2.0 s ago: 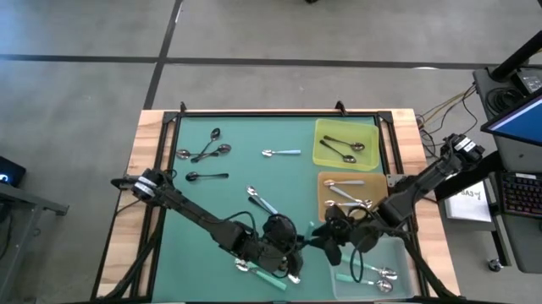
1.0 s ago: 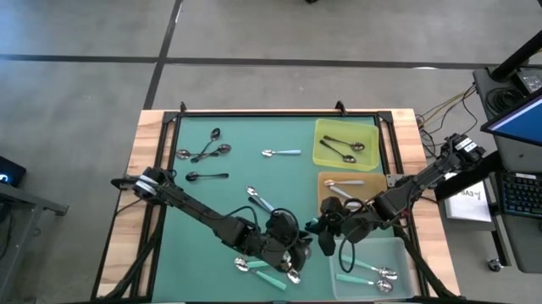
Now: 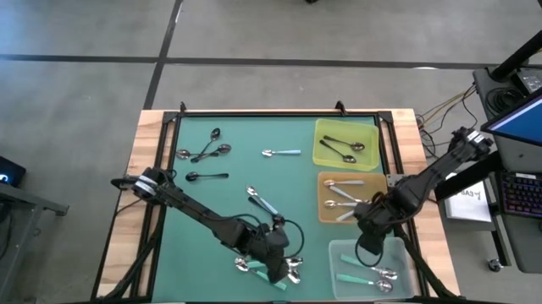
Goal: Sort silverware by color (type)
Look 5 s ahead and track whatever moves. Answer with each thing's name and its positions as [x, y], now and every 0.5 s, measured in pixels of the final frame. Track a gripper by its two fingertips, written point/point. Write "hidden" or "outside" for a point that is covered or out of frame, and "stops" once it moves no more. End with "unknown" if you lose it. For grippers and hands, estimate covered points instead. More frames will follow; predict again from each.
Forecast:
green-handled spoon: [371, 258] [369, 269] stops
black spoon: hidden [270, 263] [270, 263] [270, 263] [272, 264] [272, 264] [275, 253] [274, 251] [276, 246] [279, 241] [280, 236]
robot's left gripper: [282, 256]/[284, 262] [260, 259]/[261, 266] [263, 246]/[262, 253] [260, 242]/[259, 248] [264, 244]/[263, 251] [261, 247]/[259, 254] [260, 245]/[260, 246] [261, 246]/[261, 246] [259, 221]/[259, 221] [260, 230]/[260, 232] [265, 232]/[265, 240]
robot's right gripper: [373, 238]/[374, 237] [367, 246]/[368, 241] [366, 248]/[370, 239] [365, 248]/[369, 240] [365, 248]/[369, 240] [364, 246]/[368, 238] [356, 239]/[360, 231] [339, 240]/[344, 233] [316, 224]/[321, 218] [314, 218]/[319, 212] [313, 216]/[318, 210]

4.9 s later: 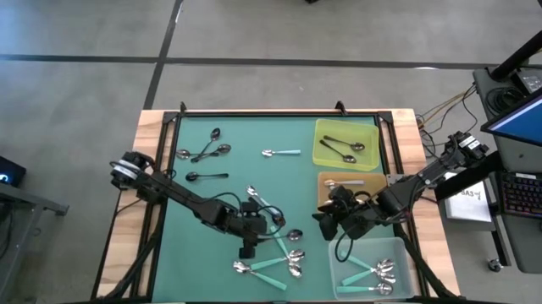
black spoon: [280, 236] [280, 236] [280, 235] [281, 227] [281, 198] [279, 172] [280, 165] [282, 166] [280, 170] [297, 154] [330, 146]
robot's left gripper: [264, 231]/[263, 240] [270, 234]/[270, 243] [269, 237]/[270, 240] [271, 239]/[271, 240] [269, 195]/[270, 196] [273, 180]/[274, 180] [273, 177]/[274, 178] [274, 179]/[275, 180] [274, 178]/[276, 179] [274, 171]/[282, 180] [267, 154]/[275, 163]
robot's right gripper: [313, 215]/[318, 209] [313, 216]/[318, 210] [313, 216]/[318, 210] [313, 216]/[318, 210] [300, 212]/[305, 207] [283, 186]/[287, 183] [277, 172]/[281, 170] [276, 165]/[279, 164] [275, 163]/[275, 163] [286, 147]/[286, 147] [341, 128]/[341, 128]

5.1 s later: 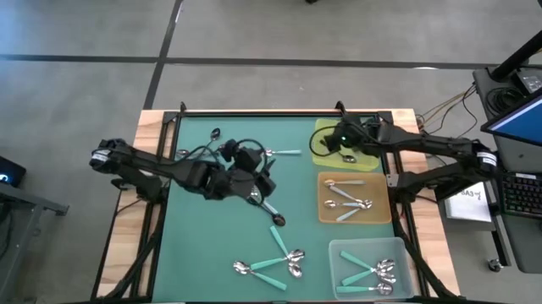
blue-handled spoon: [263, 200] [263, 200] [263, 200] [262, 201] [261, 203] [267, 182] [280, 151] [294, 130] [303, 129] [306, 129] [312, 131]
robot's left gripper: [265, 149]/[274, 157] [263, 144]/[270, 151] [256, 188]/[255, 196] [263, 194]/[261, 202] [259, 200]/[259, 201] [265, 184]/[265, 184] [285, 152]/[285, 152] [294, 132]/[294, 132] [305, 136]/[305, 136] [305, 134]/[305, 134] [305, 136]/[309, 139]
robot's right gripper: [344, 130]/[344, 130] [337, 143]/[339, 141] [334, 147]/[338, 143] [334, 147]/[337, 143] [334, 146]/[337, 143] [333, 146]/[336, 143] [310, 135]/[313, 132] [301, 127]/[305, 124] [300, 124]/[304, 121] stops

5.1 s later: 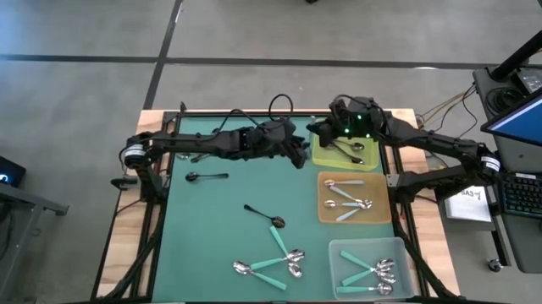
blue-handled spoon: [313, 132] [361, 180] [355, 195] stops
blue-handled spoon: hidden [281, 153] [281, 153] [281, 153] [281, 153] [280, 151] [281, 144] [281, 136] [282, 128] stops
robot's left gripper: [305, 139]/[309, 142] [290, 150]/[295, 156] [286, 159]/[287, 166] [278, 145]/[280, 152] [277, 149]/[278, 155] [275, 152]/[275, 152] [285, 149]/[285, 149] [285, 125]/[285, 125] [276, 134]/[276, 134] [283, 133]/[283, 133] [283, 132]/[283, 132]
robot's right gripper: [307, 128]/[308, 127] [350, 172]/[351, 171] [351, 180]/[355, 174] [346, 178]/[349, 172] [345, 171]/[348, 165] [345, 171]/[347, 165] [339, 167]/[342, 161] [316, 136]/[320, 132] [308, 126]/[311, 125] [291, 123]/[294, 123] [283, 120]/[286, 120]

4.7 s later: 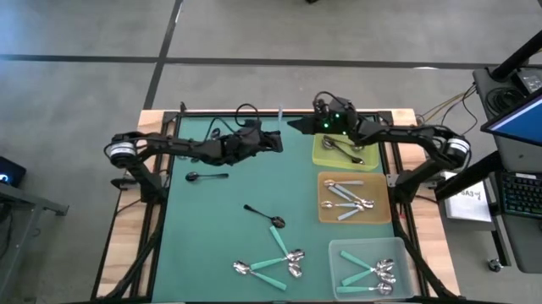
blue-handled spoon: [279, 123] [283, 125] [286, 126] [290, 127] [299, 139] [320, 164] [340, 190] [338, 195] stops
black spoon: [207, 176] [207, 176] [207, 176] [207, 176] [207, 176] [207, 176] [207, 176] [207, 176] [212, 173] [216, 171] [216, 169]
robot's left gripper: [279, 131]/[279, 131] [285, 131]/[285, 131] [287, 133]/[287, 133] [287, 133]/[287, 133] [291, 141]/[291, 141] [276, 150]/[276, 150] [224, 168]/[224, 168] [208, 176]/[209, 179] [212, 175]/[213, 181] [215, 166]/[217, 173] [210, 170]/[212, 175]
robot's right gripper: [287, 122]/[290, 123] [282, 120]/[285, 120] [283, 119]/[285, 119] [284, 121]/[285, 120] [295, 137]/[295, 137] [333, 167]/[333, 166] [343, 181]/[347, 177] [342, 183]/[347, 178] [340, 181]/[345, 177] [335, 180]/[340, 175] [336, 179]/[340, 174]

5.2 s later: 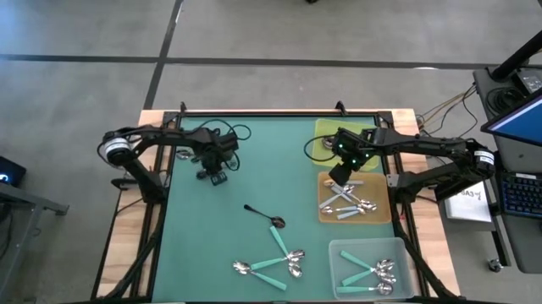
black spoon: [216, 169] [243, 159] [278, 140] [285, 135] [285, 139] [296, 142] [296, 140] [301, 136] [327, 143] [335, 152] [334, 155]
robot's left gripper: [214, 173]/[214, 173] [242, 162]/[242, 162] [280, 143]/[280, 143] [286, 138]/[286, 138] [287, 141]/[287, 141] [299, 145]/[299, 145] [297, 143]/[297, 143] [298, 143]/[301, 144] [289, 147]/[294, 149] [231, 152]/[235, 155] [215, 149]/[220, 152]
robot's right gripper: [337, 175]/[341, 170] [332, 175]/[336, 171] [300, 146]/[304, 144] [294, 131]/[298, 130] [290, 131]/[294, 130] [290, 131]/[293, 130] [293, 133]/[294, 133] [298, 130]/[298, 130] [336, 136]/[336, 136] [335, 139]/[337, 136] [332, 138]/[335, 133]

